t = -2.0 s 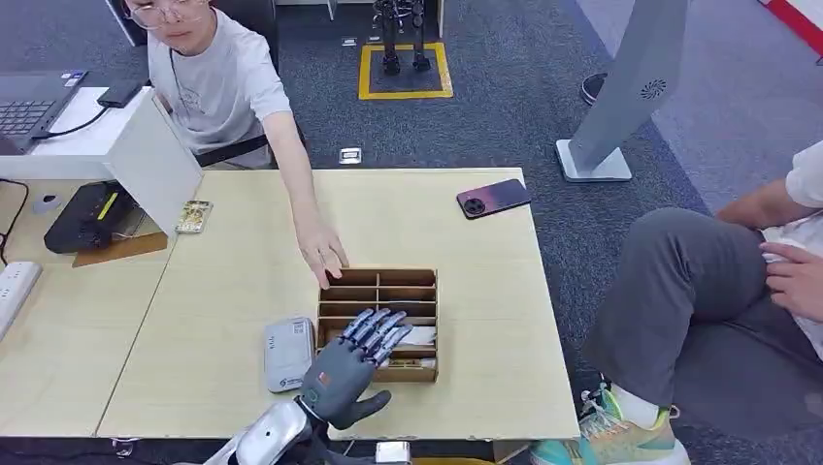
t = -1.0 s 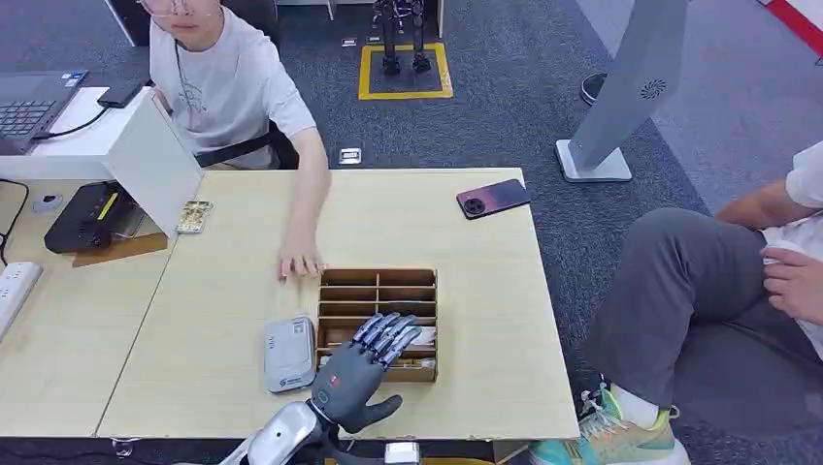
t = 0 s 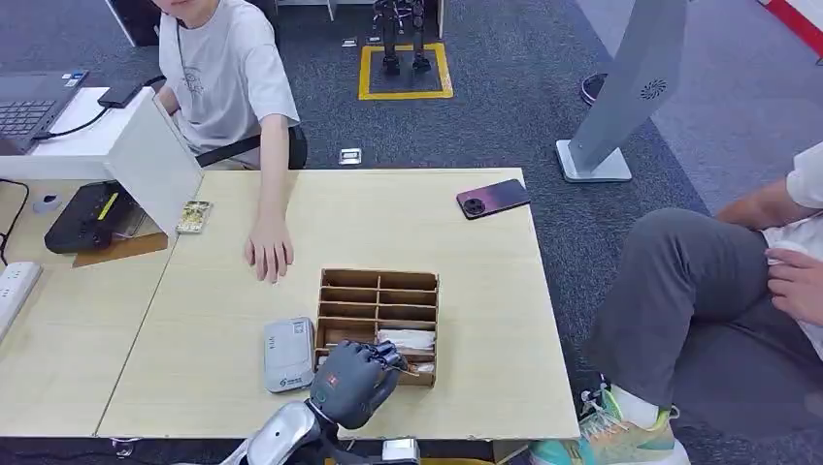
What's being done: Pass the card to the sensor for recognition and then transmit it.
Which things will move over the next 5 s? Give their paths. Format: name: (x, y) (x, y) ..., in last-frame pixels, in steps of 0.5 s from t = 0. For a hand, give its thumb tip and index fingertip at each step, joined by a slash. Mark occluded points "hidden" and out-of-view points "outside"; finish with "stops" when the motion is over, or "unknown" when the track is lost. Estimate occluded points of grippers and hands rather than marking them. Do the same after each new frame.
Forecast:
wooden compartment organizer: (377, 328) (378, 328) (379, 329) (379, 330) (379, 330) (380, 336) (381, 339) (382, 340) (379, 342) (368, 345) (357, 348)
gold trading card: (399, 366) (398, 368) (379, 394) (361, 419) hidden hidden hidden hidden hidden hidden hidden
five-fingered robot hand: (397, 369)/(404, 361) (397, 370)/(404, 363) (386, 356)/(394, 352) (363, 335)/(375, 333) (353, 327)/(364, 318) (359, 334)/(363, 287) (365, 337)/(366, 267) (372, 338)/(375, 268) (382, 344)/(389, 273) (390, 346)/(396, 276) (397, 348)/(404, 278)
human hand on the left: (248, 263)/(261, 280) (248, 263)/(261, 280) (248, 263)/(261, 280) (248, 263)/(261, 280) (292, 269)/(308, 272) (318, 275)/(336, 276) (317, 276)/(336, 282) (319, 277)/(339, 283) (317, 282)/(338, 286) (309, 290)/(332, 290) (301, 299)/(325, 295)
human hand on the right: (765, 253)/(769, 271) outside outside outside (811, 240)/(810, 256) (797, 233)/(798, 255) (790, 225)/(792, 251) (783, 224)/(785, 249) (761, 228)/(765, 252) (747, 230)/(752, 254) (733, 232)/(738, 255)

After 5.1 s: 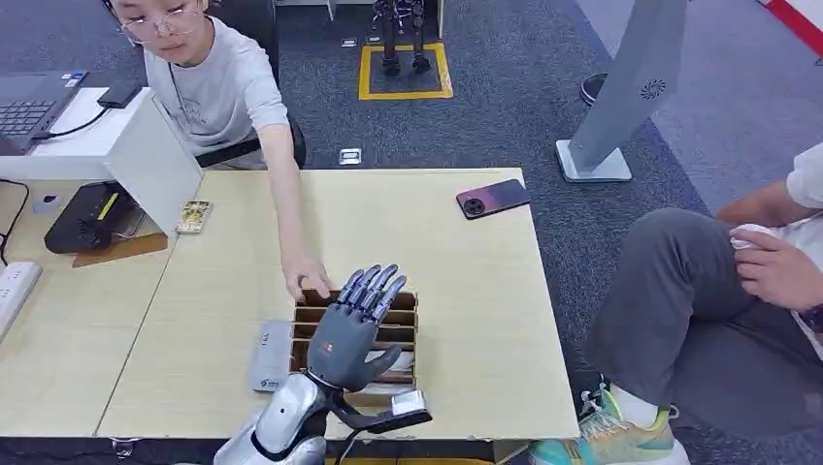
five-fingered robot hand: (399, 348)/(405, 279) (400, 350)/(407, 280) (400, 348)/(407, 286) (396, 341)/(404, 301) (392, 334)/(401, 316) (390, 330)/(399, 321) (395, 333)/(401, 307) (399, 349)/(404, 279) (395, 347)/(402, 278) (389, 345)/(396, 276) (363, 335)/(368, 263)
human hand on the left: (300, 301)/(324, 295) (301, 305)/(328, 299) (303, 307)/(331, 301) (303, 308)/(331, 302) (304, 308)/(331, 303) (305, 308)/(331, 303) (305, 308)/(332, 303) (305, 308)/(332, 303) (303, 287)/(337, 289) (319, 290)/(353, 290) (335, 284)/(366, 302)
human hand on the right: (730, 232)/(736, 256) (734, 237)/(738, 258) (738, 239)/(740, 259) (740, 238)/(743, 259) (742, 238)/(745, 258) (743, 235)/(747, 257) (747, 232)/(751, 256) (745, 236)/(750, 261) (752, 243)/(755, 267) (801, 244)/(804, 274) outside

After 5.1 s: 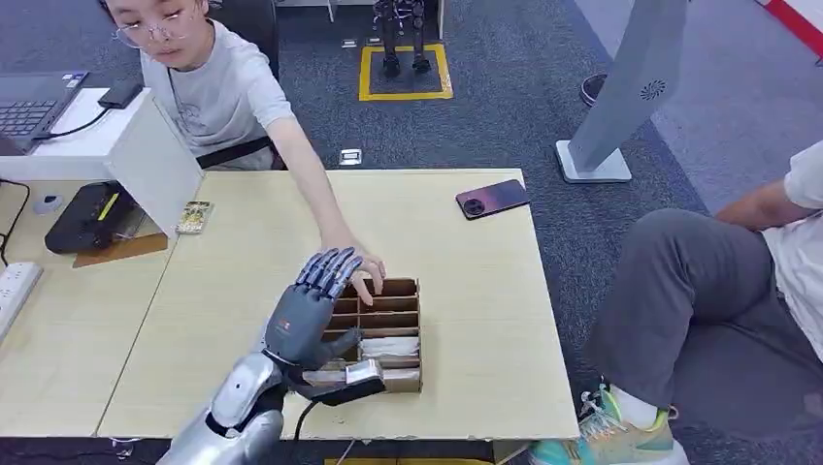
gold trading card: (328, 365) (328, 365) (328, 365) (328, 365) (328, 365) (328, 365) (328, 365) (328, 365) (324, 362) (318, 358) (314, 355)
five-fingered robot hand: (358, 333)/(361, 259) (280, 325)/(296, 249) (213, 349)/(237, 271) (225, 361)/(248, 285) (236, 372)/(260, 299) (259, 375)/(281, 303) (291, 373)/(307, 299) (294, 371)/(310, 297) (288, 372)/(302, 296) (280, 373)/(292, 296) (276, 376)/(287, 297)
human hand on the left: (338, 283)/(369, 304) (195, 195)/(181, 216) (284, 265)/(296, 256) (247, 238)/(247, 241) (210, 211)/(198, 227) (217, 226)/(212, 242) (253, 268)/(266, 277) (292, 280)/(305, 281) (302, 281)/(316, 281) (306, 279)/(321, 280) (308, 280)/(325, 281)

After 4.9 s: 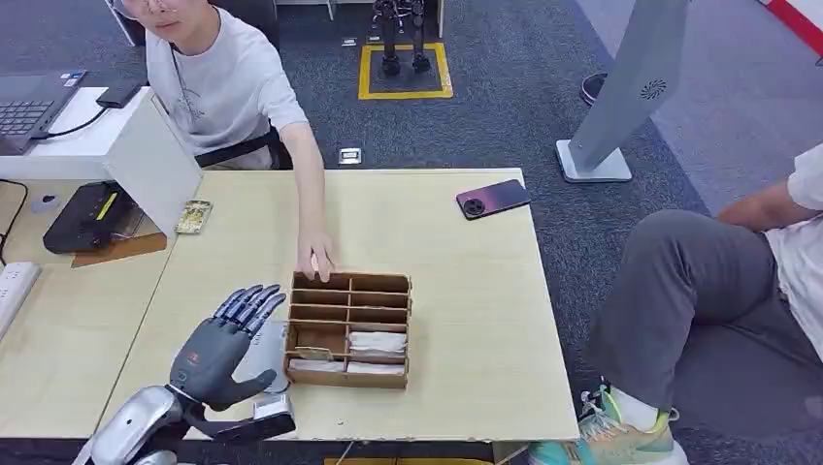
wooden compartment organizer: (348, 330) (348, 331) (348, 334) (348, 337) (348, 337) (348, 337) (348, 337) (348, 337) (347, 337) (344, 341) (339, 347)
five-fingered robot hand: (274, 374)/(284, 295) (285, 383)/(296, 304) (302, 380)/(318, 304) (319, 379)/(331, 303) (322, 378)/(334, 302) (324, 374)/(334, 304) (323, 367)/(333, 314) (321, 363)/(329, 332) (319, 358)/(325, 351) (293, 350)/(301, 342) (239, 322)/(252, 321)
human hand on the left: (309, 277)/(325, 280) (307, 288)/(323, 284) (305, 283)/(325, 285) (304, 285)/(325, 288) (304, 285)/(325, 288) (304, 285)/(325, 288) (304, 286)/(325, 288) (305, 289)/(324, 288) (306, 292)/(323, 288) (300, 291)/(320, 292) (298, 291)/(317, 294)
human hand on the right: outside outside (820, 257)/(814, 271) (802, 274)/(810, 289) (809, 274)/(816, 287) (814, 276)/(820, 289) outside outside outside outside outside

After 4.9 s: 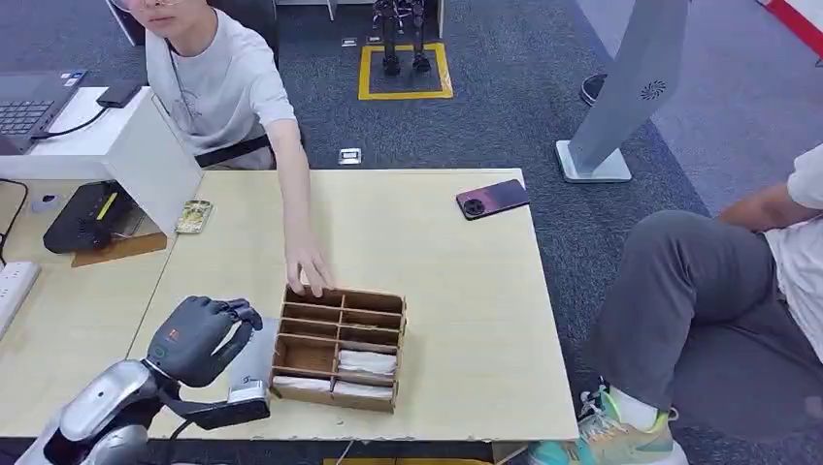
wooden compartment organizer: (338, 348) (341, 340) (332, 331) (318, 339) (306, 337) (312, 343) (334, 340) (334, 340) (334, 340) (334, 340) (328, 334)
grey card reader: (256, 353) (259, 353) (252, 353) (238, 356) (231, 355) stops
five-fingered robot hand: (248, 326)/(261, 325) (202, 306)/(213, 307) (259, 315)/(275, 267) (274, 338)/(291, 258) (300, 328)/(312, 244) (390, 329)/(415, 248) (397, 330)/(420, 252) (366, 311)/(387, 240) (364, 310)/(385, 239) (362, 309)/(384, 238) (346, 299)/(370, 232)
human hand on the left: (298, 292)/(318, 295) (298, 288)/(316, 289) (273, 288)/(289, 290) (261, 289)/(275, 299) (257, 280)/(273, 288) (256, 295)/(271, 301) (280, 299)/(297, 297) (279, 289)/(294, 290) (277, 287)/(304, 289) (276, 286)/(313, 288) (274, 276)/(311, 283)
human hand on the right: outside outside outside outside (809, 229)/(817, 254) (786, 249)/(801, 275) (773, 283)/(791, 307) (773, 290)/(792, 316) (786, 290)/(804, 313) (799, 290)/(817, 310) outside

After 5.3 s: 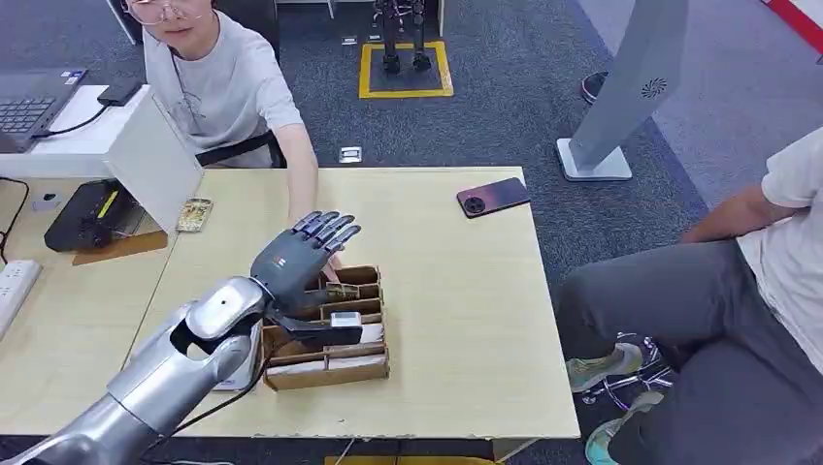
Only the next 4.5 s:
five-fingered robot hand: (334, 293)/(360, 229) (279, 283)/(328, 197) (201, 283)/(295, 179) (201, 287)/(292, 190) (253, 294)/(310, 220) (279, 314)/(313, 253) (299, 329)/(320, 268) (314, 343)/(330, 274) (327, 352)/(346, 272) (342, 351)/(359, 268)
human hand on the left: (273, 268)/(309, 280) (266, 272)/(301, 285) (294, 276)/(328, 290) (305, 277)/(338, 294) (306, 277)/(336, 297) (305, 269)/(324, 276) (293, 269)/(307, 273) (280, 274)/(293, 276) (272, 281)/(288, 277) (271, 286)/(288, 276)

